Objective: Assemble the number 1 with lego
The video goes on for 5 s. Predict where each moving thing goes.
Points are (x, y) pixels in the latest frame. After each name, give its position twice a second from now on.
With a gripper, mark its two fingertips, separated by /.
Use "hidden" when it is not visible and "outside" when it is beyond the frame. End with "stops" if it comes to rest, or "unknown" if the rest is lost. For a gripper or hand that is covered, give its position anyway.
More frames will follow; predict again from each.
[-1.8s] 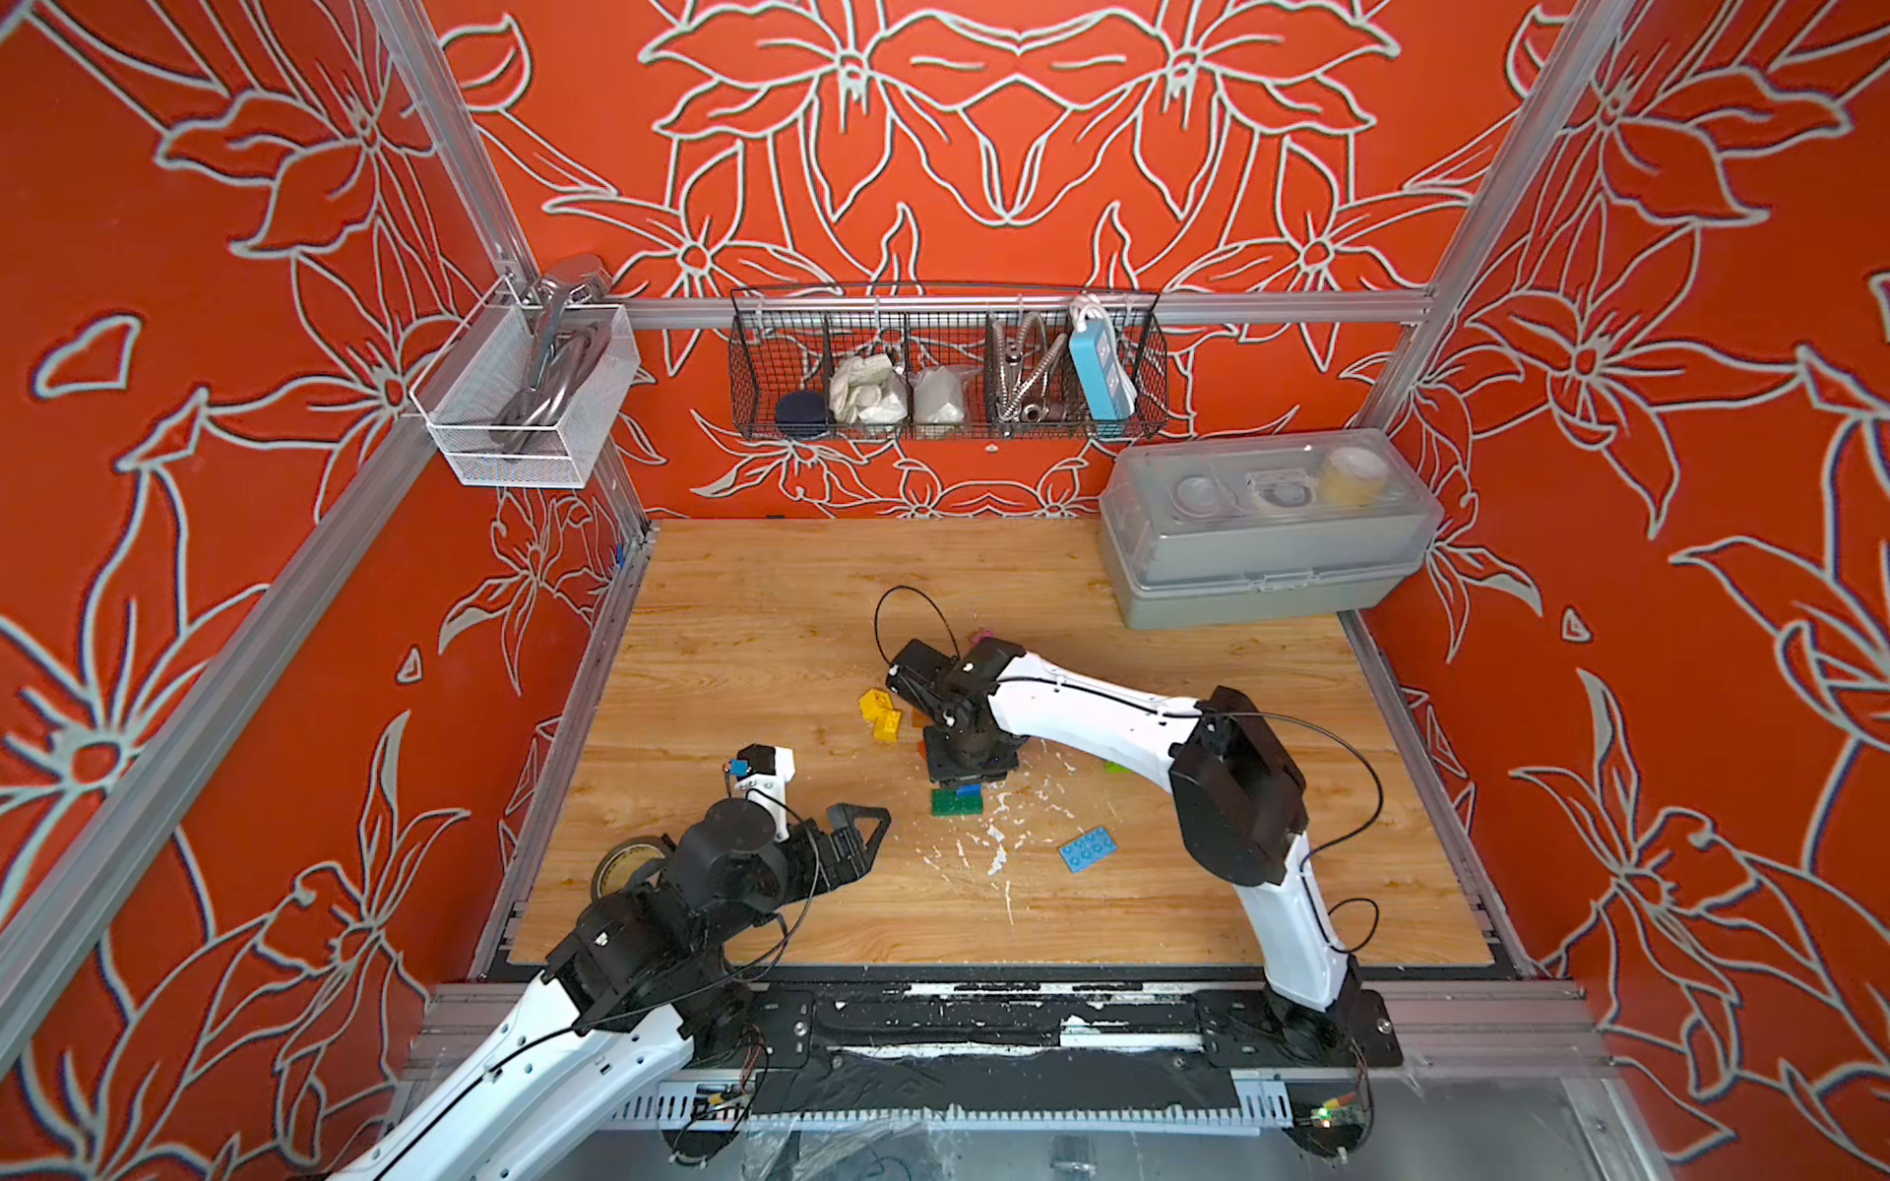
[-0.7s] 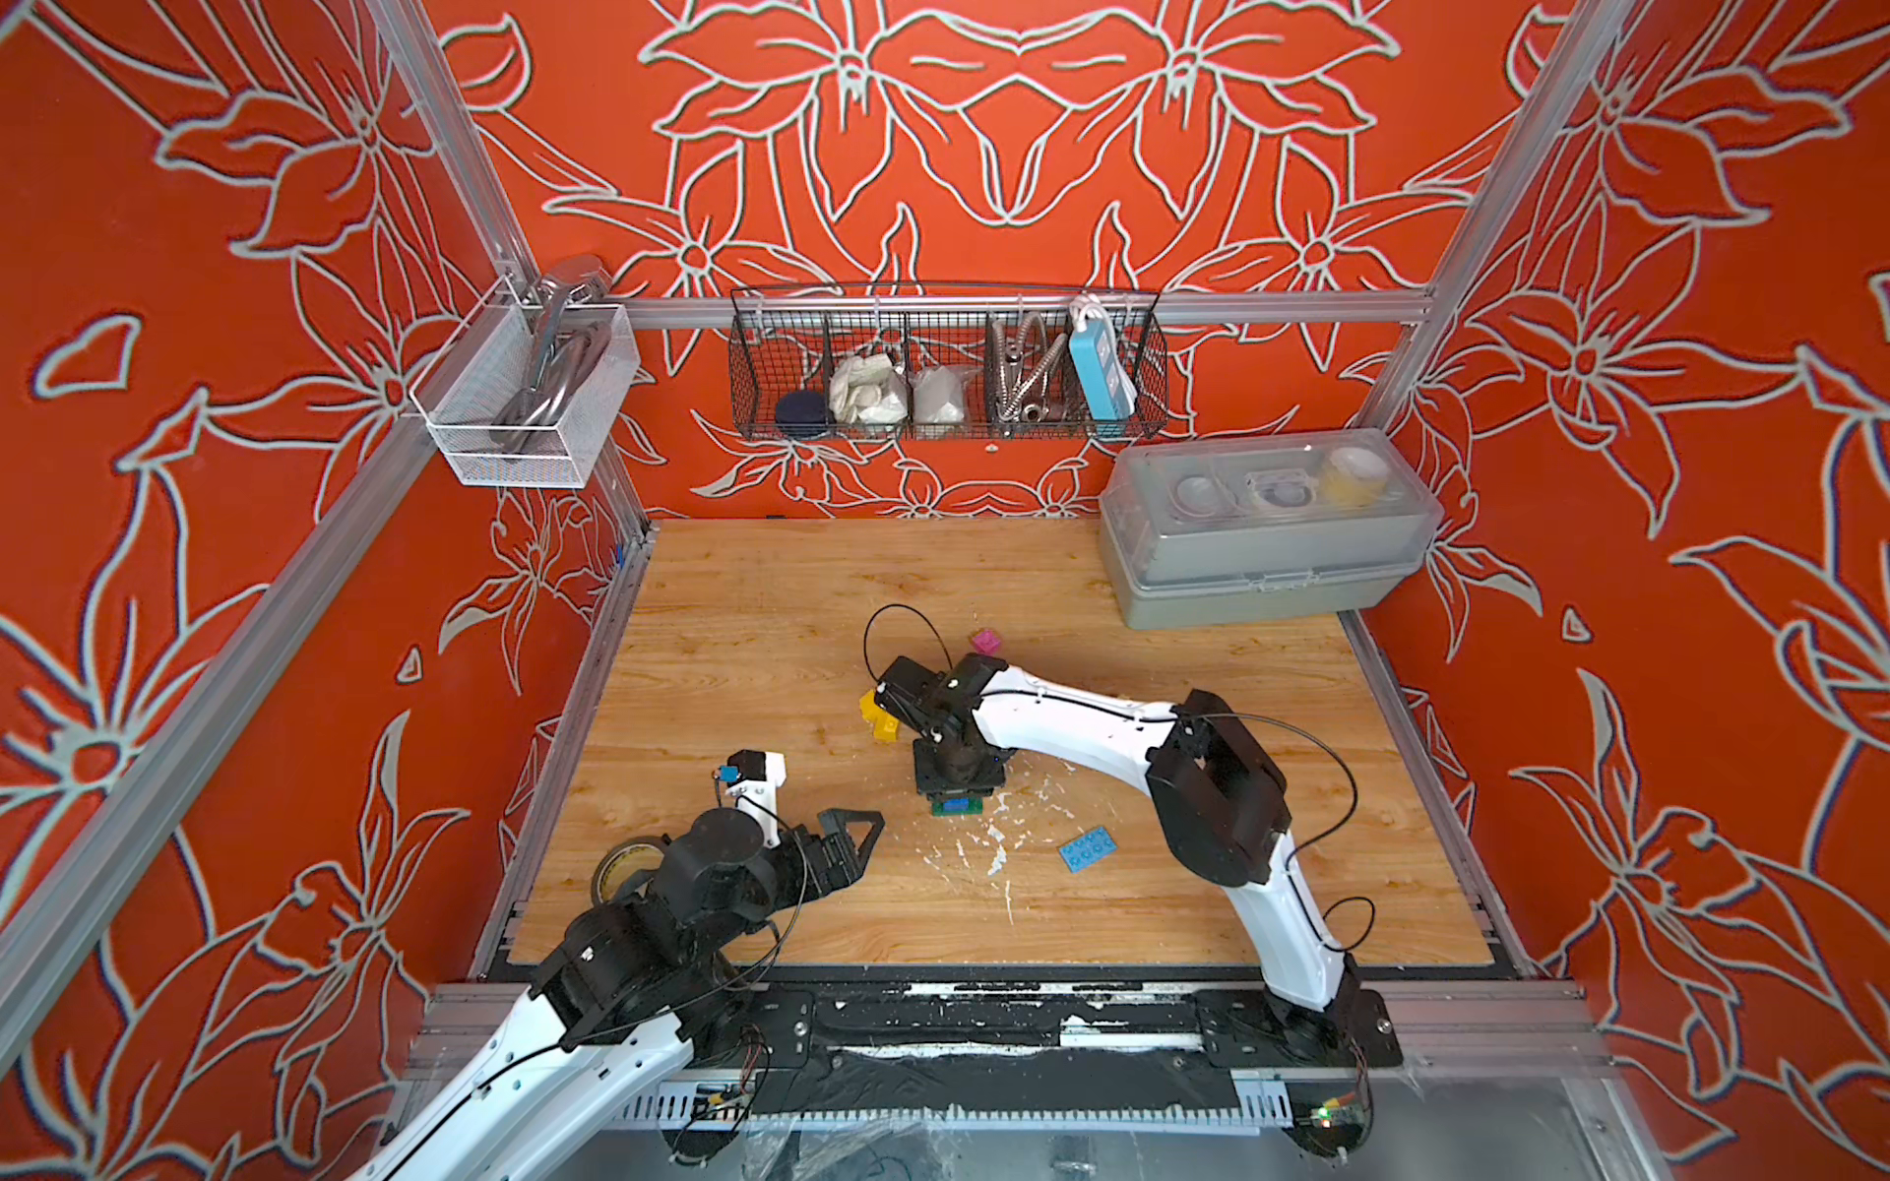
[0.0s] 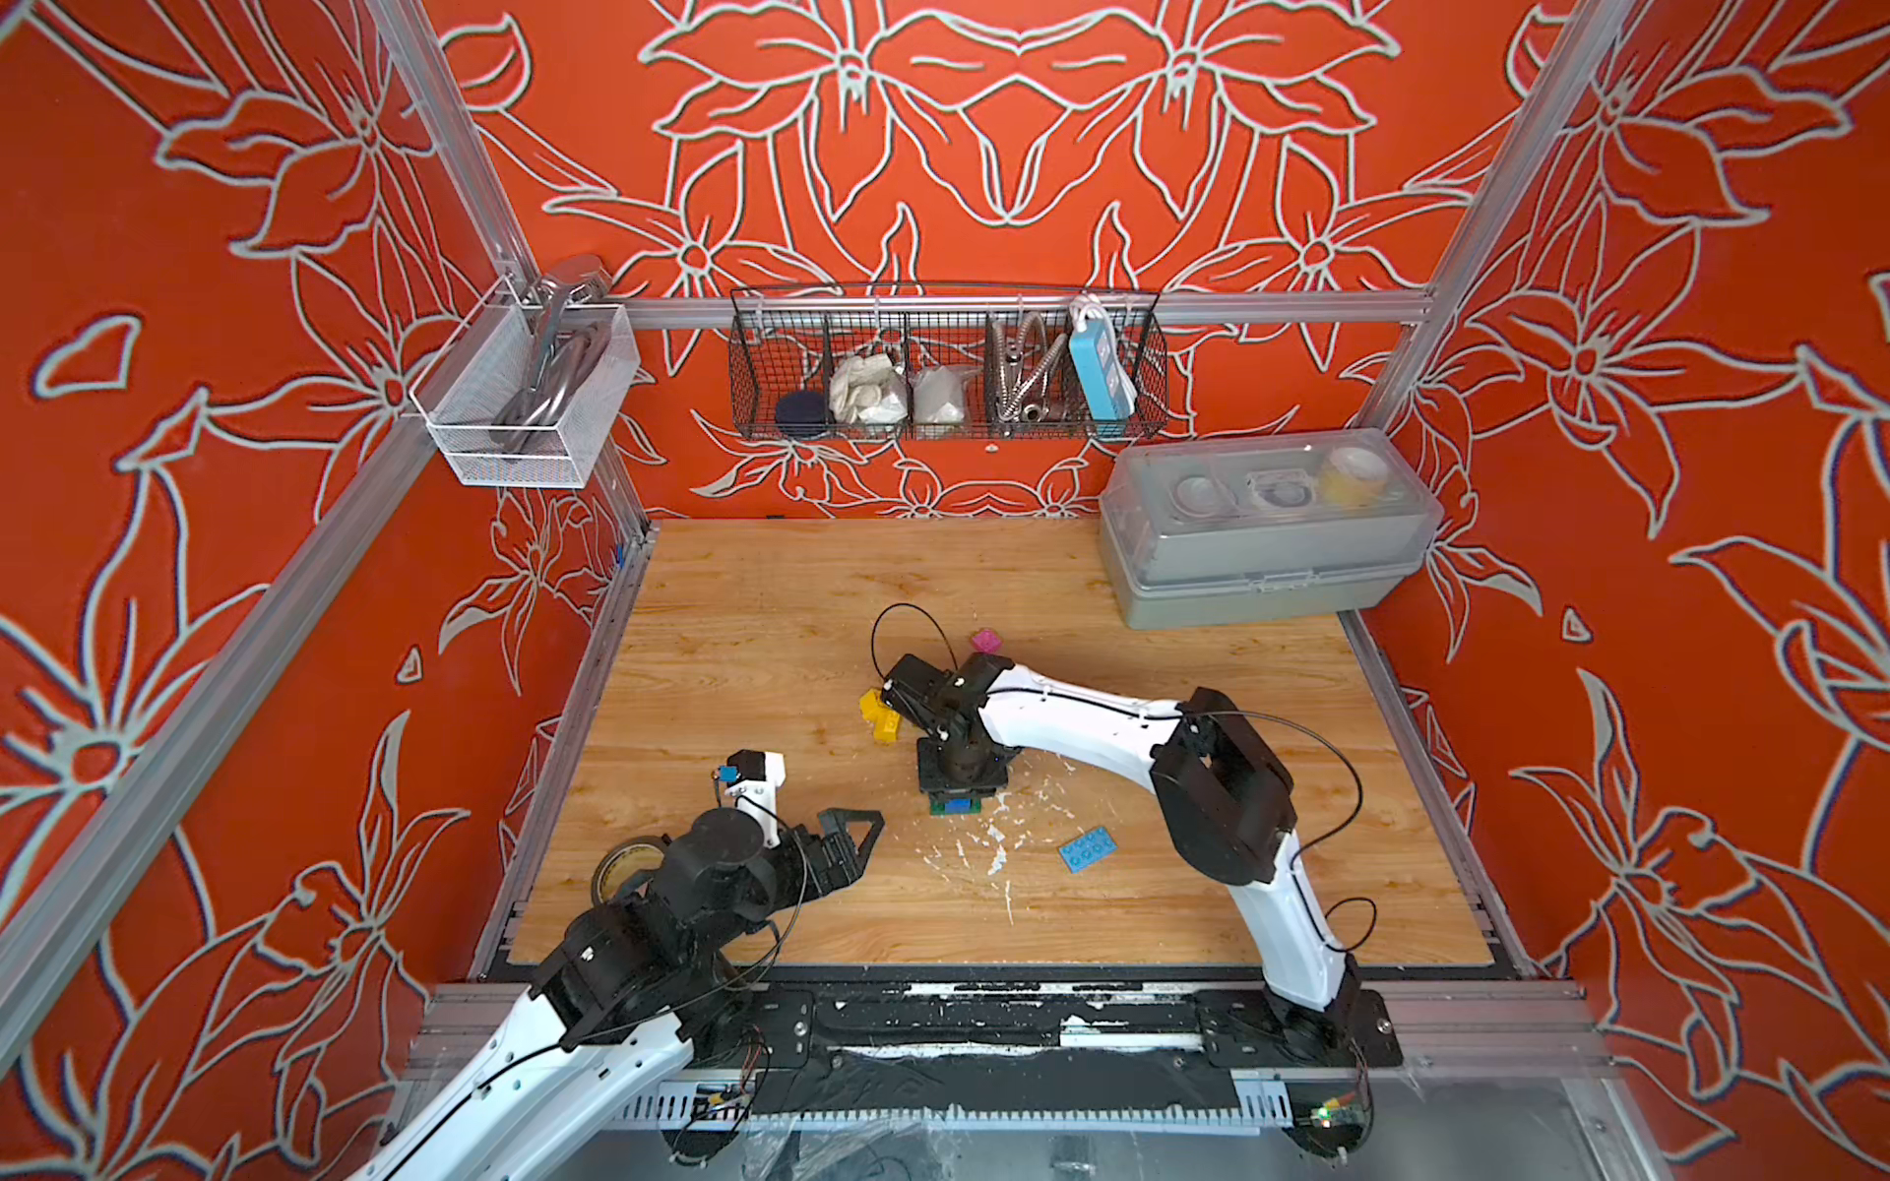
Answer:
robot's right gripper: (944, 794)/(969, 792) (943, 794)/(967, 792) (943, 796)/(967, 795) (944, 800)/(969, 800) (925, 792)/(970, 793) (955, 800)/(1002, 797) (969, 784)/(1015, 780) (979, 788)/(1022, 783) stops

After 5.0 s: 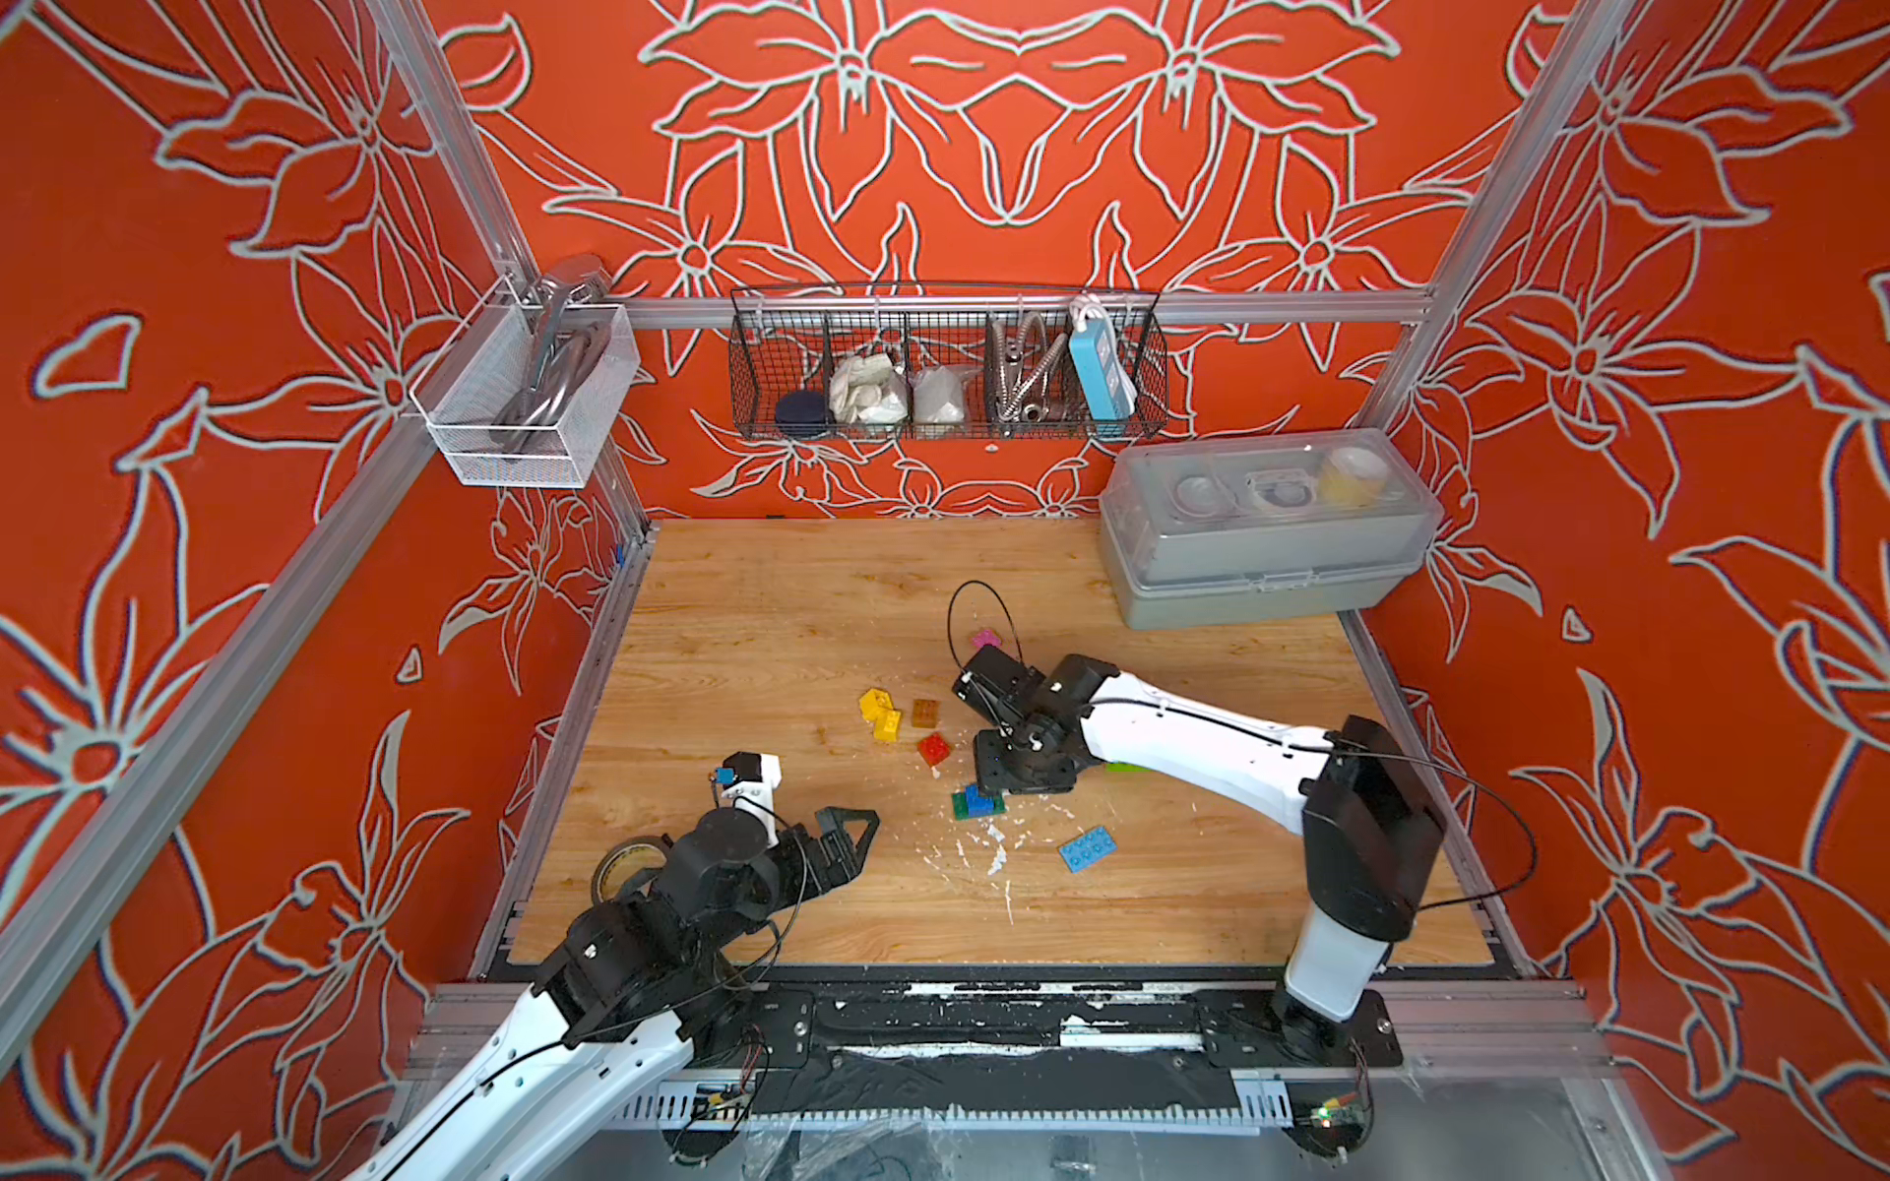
small red lego brick: (933, 750) (933, 750) (933, 750) (933, 750) (933, 750) (933, 750) (933, 750) (938, 752) (956, 758) (973, 766) (964, 787)
robot's right gripper: (985, 783)/(1032, 781) (1027, 802)/(1042, 802) (1000, 808)/(1014, 807) (992, 803)/(1022, 801) (933, 745)/(971, 729) (920, 755)/(958, 735) (922, 759)/(954, 743) (920, 754)/(950, 742) (937, 755)/(961, 749) (966, 753)/(992, 755) (947, 786)/(974, 788)

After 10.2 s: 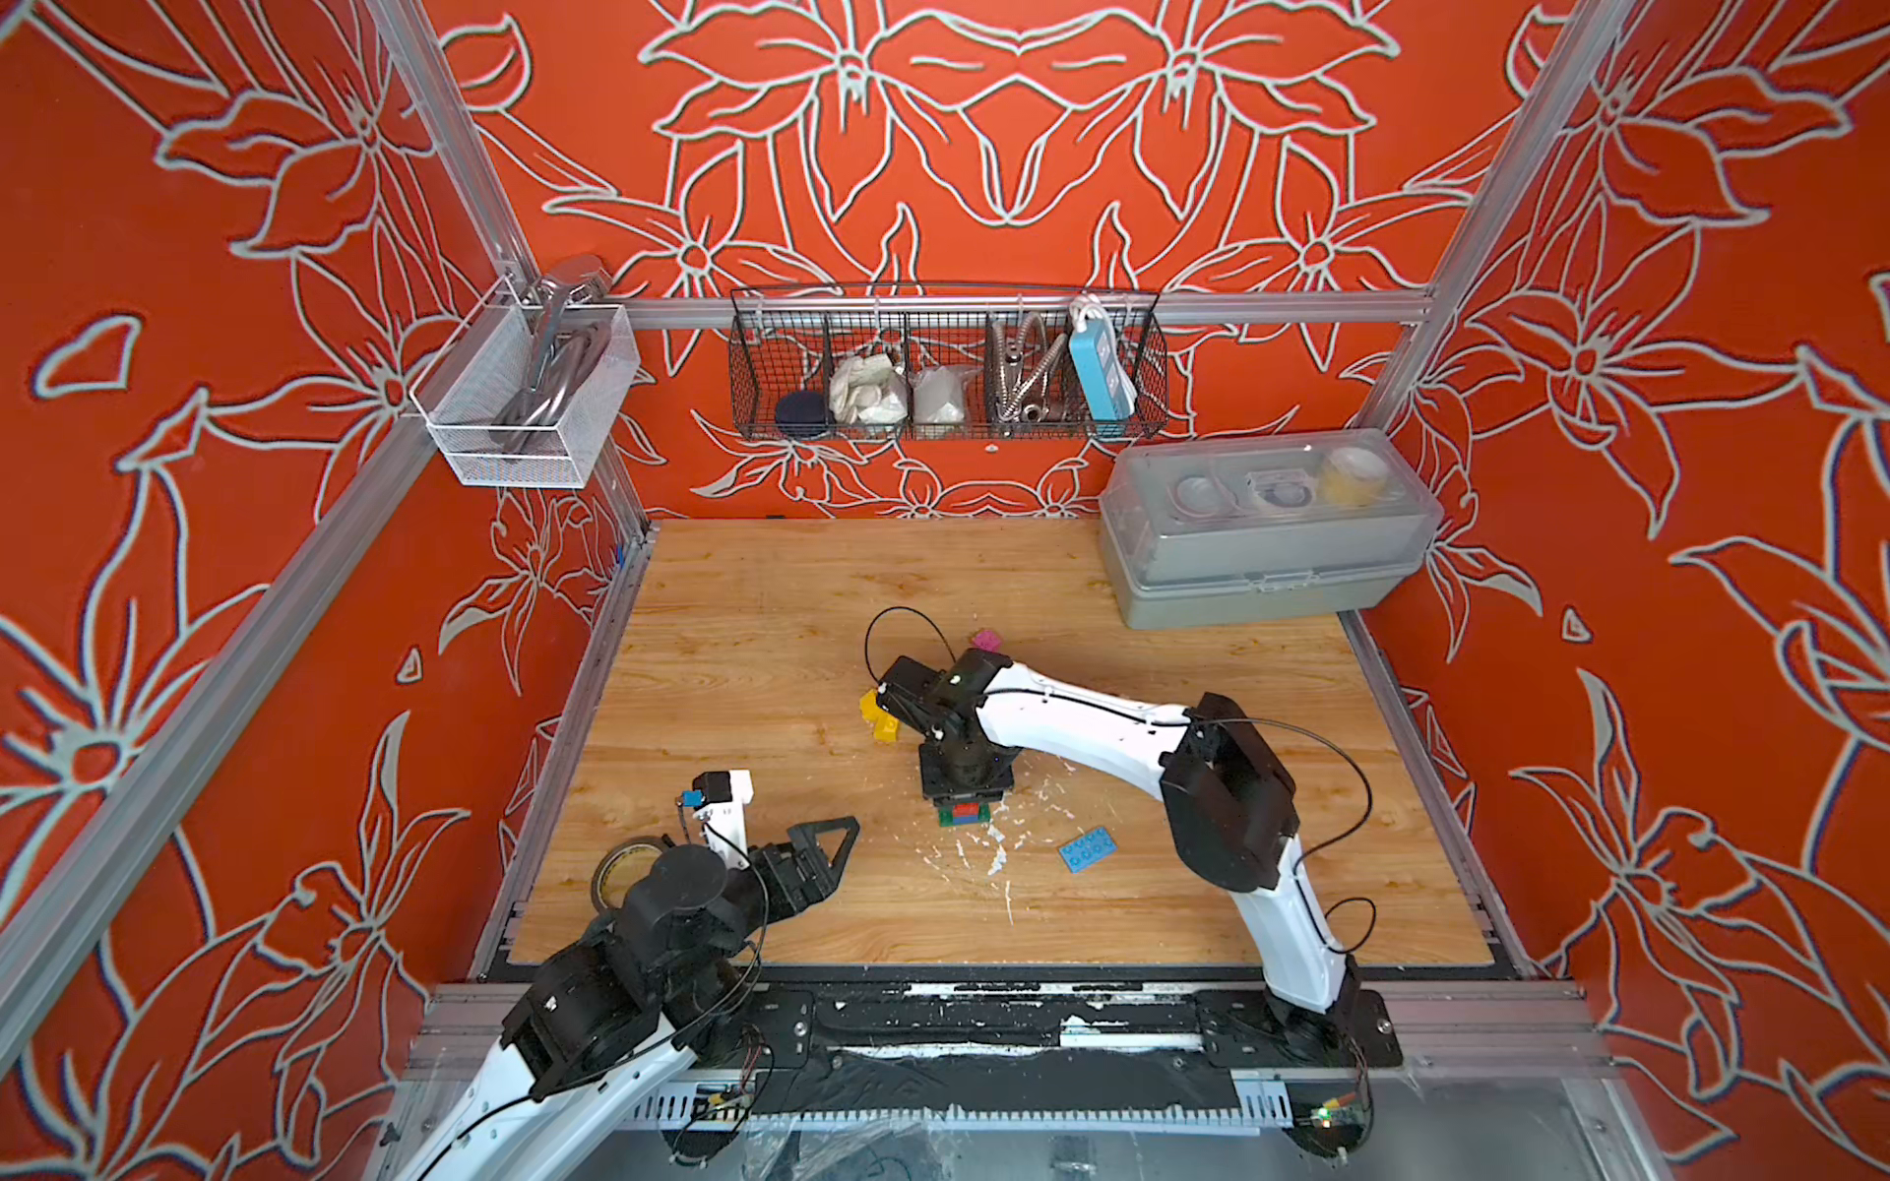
robot's left gripper: (804, 845)/(855, 823) (803, 845)/(854, 823) (803, 845)/(855, 823) (803, 845)/(855, 823) (804, 849)/(860, 823) (858, 754)/(924, 733) (916, 698)/(969, 689) (901, 701)/(945, 693) (911, 703)/(945, 697) (914, 713)/(945, 707) (926, 719)/(953, 715)
robot's right gripper: (951, 805)/(978, 802) (951, 804)/(978, 801) (951, 800)/(978, 798) (948, 784)/(994, 781) (1003, 754)/(1063, 750) (1084, 775)/(1161, 781) (1107, 768)/(1173, 784) (1068, 761)/(1137, 773) stops

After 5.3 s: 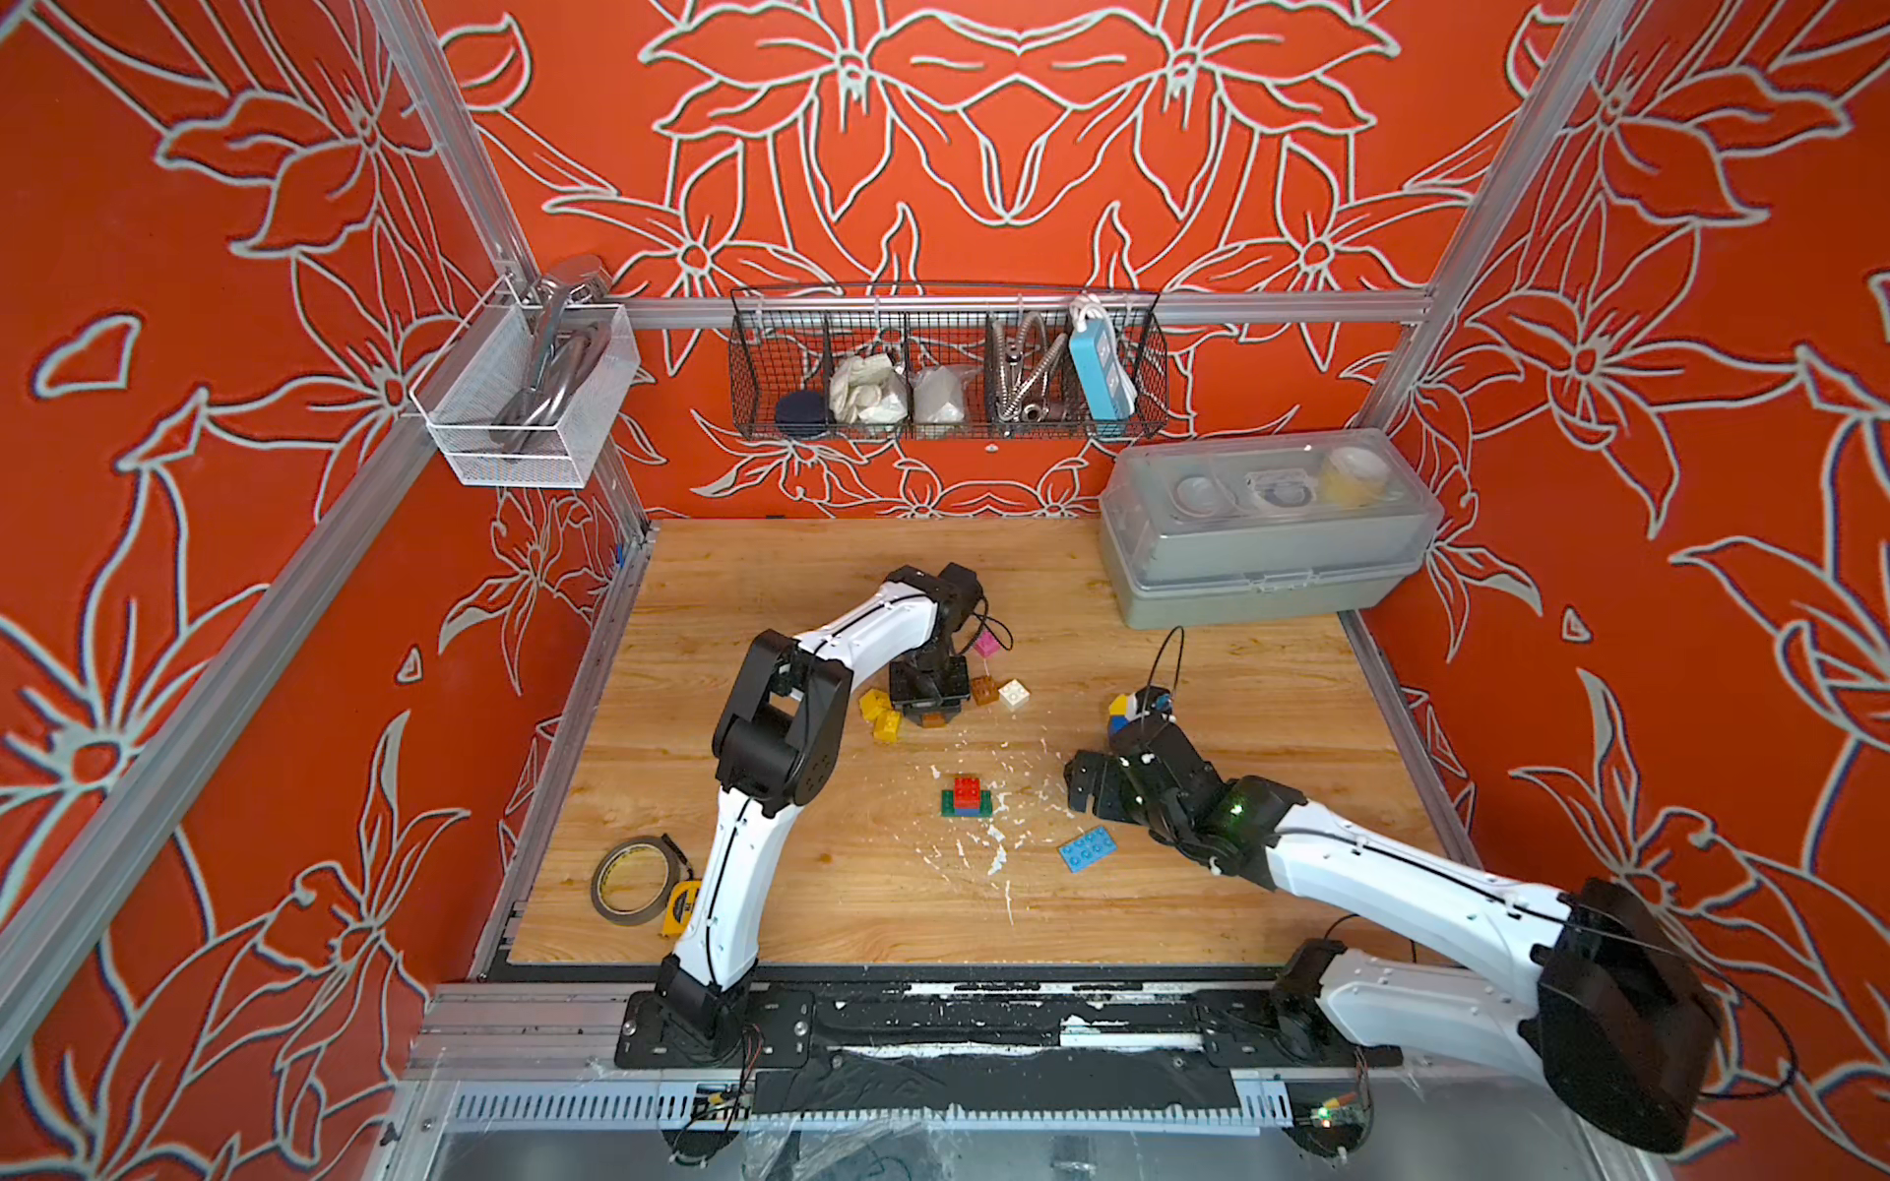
small brown lego brick: (930, 715) (930, 715) (930, 715) (930, 715) (933, 715) (933, 713) (953, 733) (962, 775) (966, 787) stops
robot's left gripper: (924, 720)/(947, 718) (918, 720)/(948, 717) (917, 720)/(946, 718) (918, 716)/(949, 713) (924, 714)/(949, 712) (925, 705)/(947, 704) (949, 731)/(975, 731) (948, 786)/(974, 784) stops

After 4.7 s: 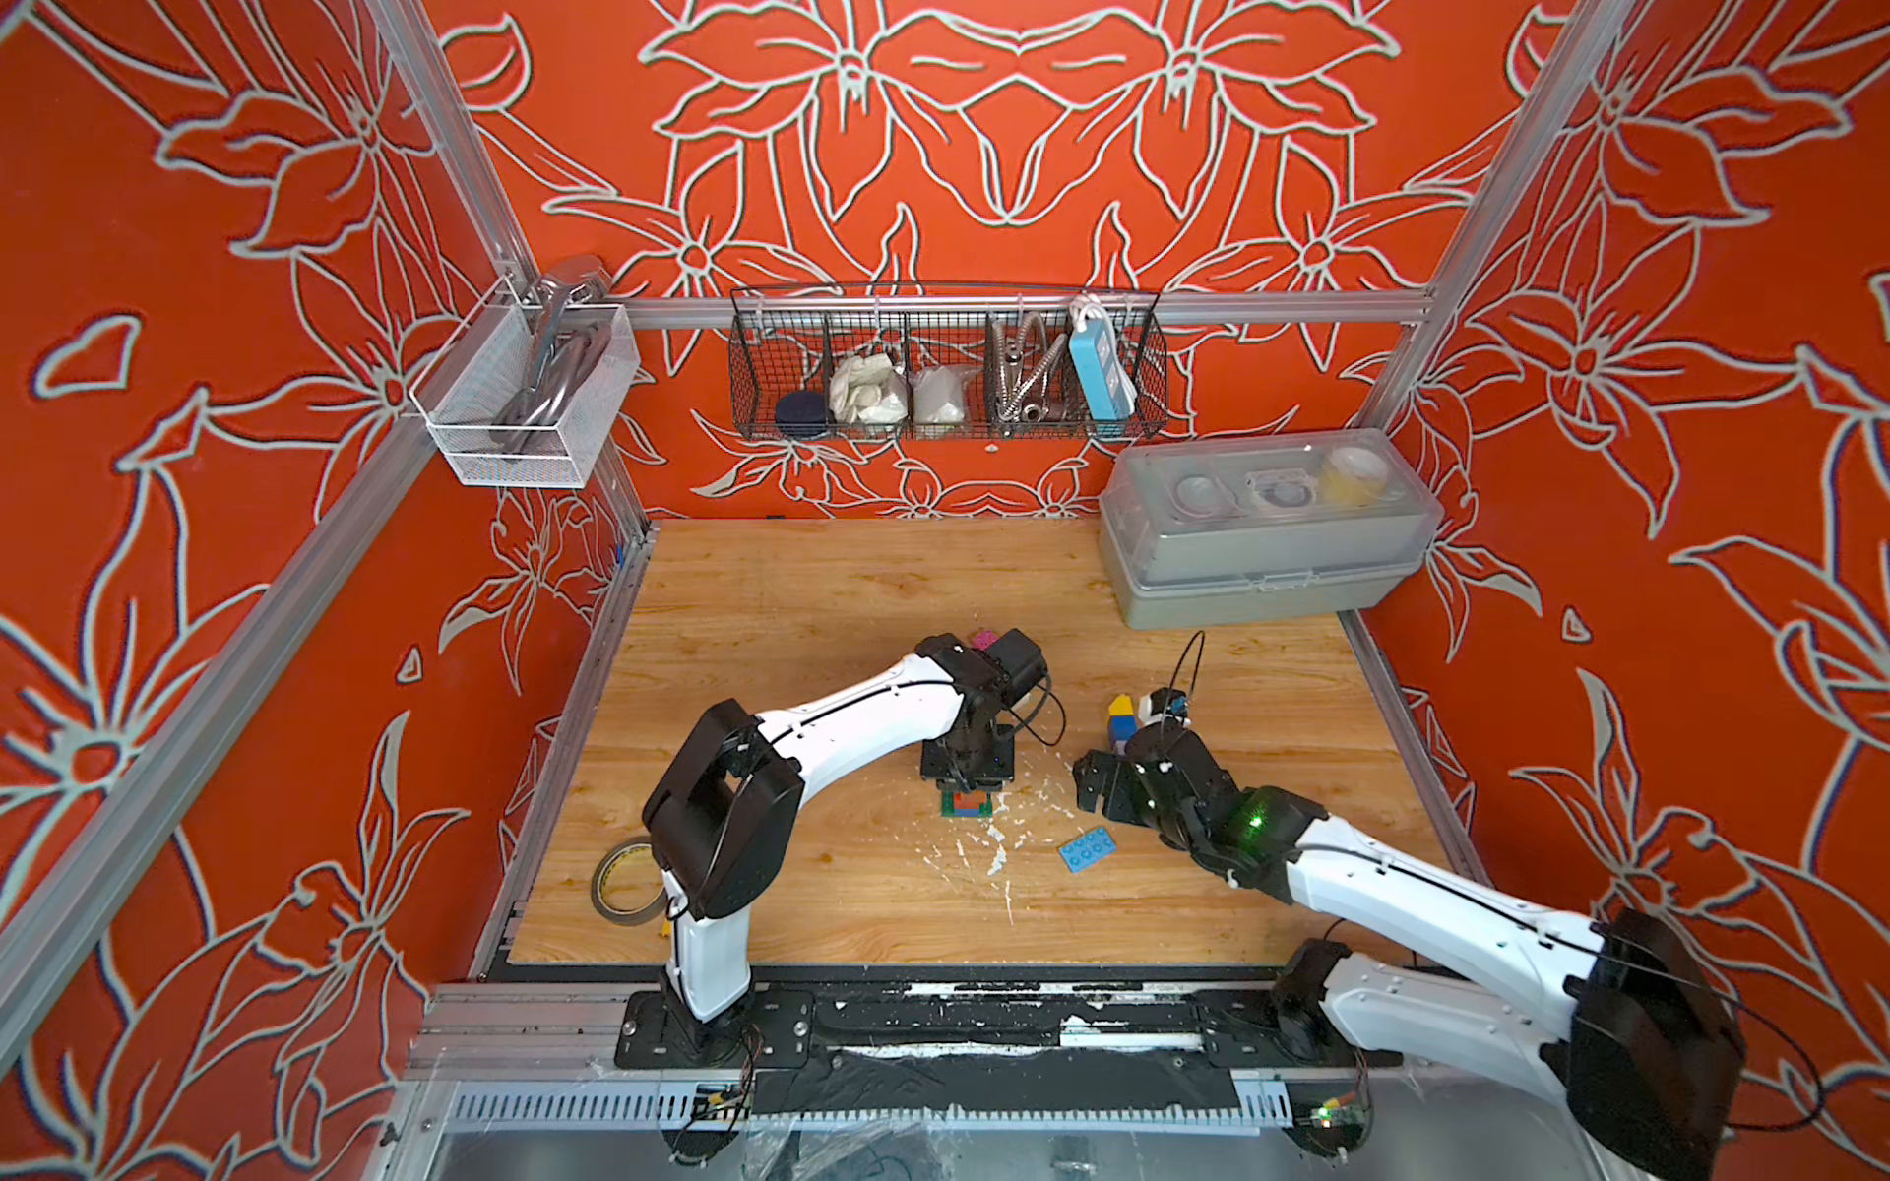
robot's left gripper: (963, 786)/(988, 787) (958, 783)/(983, 784) (956, 785)/(981, 786) (958, 786)/(982, 787) (959, 788)/(983, 789) (959, 788)/(983, 788) (946, 769)/(970, 769) (944, 761)/(968, 761) (935, 749)/(985, 750) (899, 719)/(976, 717) (869, 715)/(917, 704)

